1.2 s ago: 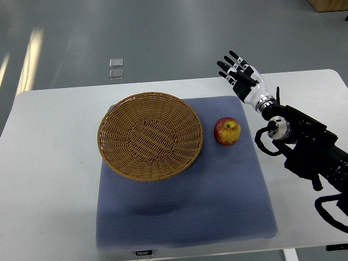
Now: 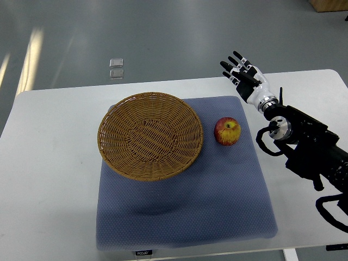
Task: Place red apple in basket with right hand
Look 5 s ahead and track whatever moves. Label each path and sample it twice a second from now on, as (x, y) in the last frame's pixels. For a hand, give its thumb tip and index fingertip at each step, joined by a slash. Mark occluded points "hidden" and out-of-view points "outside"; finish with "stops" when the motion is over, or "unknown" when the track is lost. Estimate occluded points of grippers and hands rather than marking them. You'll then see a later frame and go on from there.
red apple: (227, 132) (227, 132) (227, 132) (227, 132) (227, 132) (229, 133) (221, 115) (205, 83) (154, 114) (151, 132) (148, 141)
white and black robot hand: (233, 73)/(234, 52) (225, 70)/(225, 34) (227, 90)/(217, 54) (236, 126)/(211, 98) (242, 143)/(211, 119) (238, 146)/(213, 127) (226, 127)/(204, 112) (211, 96)/(187, 80) (163, 125)/(136, 112) (159, 143)/(134, 131) (158, 151)/(129, 135)

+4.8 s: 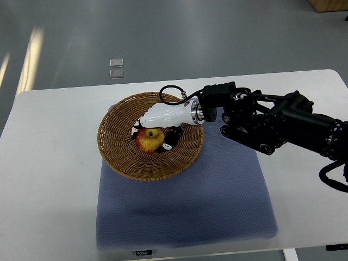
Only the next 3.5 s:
white and black robot hand: (158, 151)/(133, 138) (159, 151)/(124, 131) (163, 148)/(128, 127) (174, 96)/(152, 62) (196, 43)/(201, 7) (226, 35)/(241, 14) (233, 51)/(237, 30) (237, 56)/(238, 35)

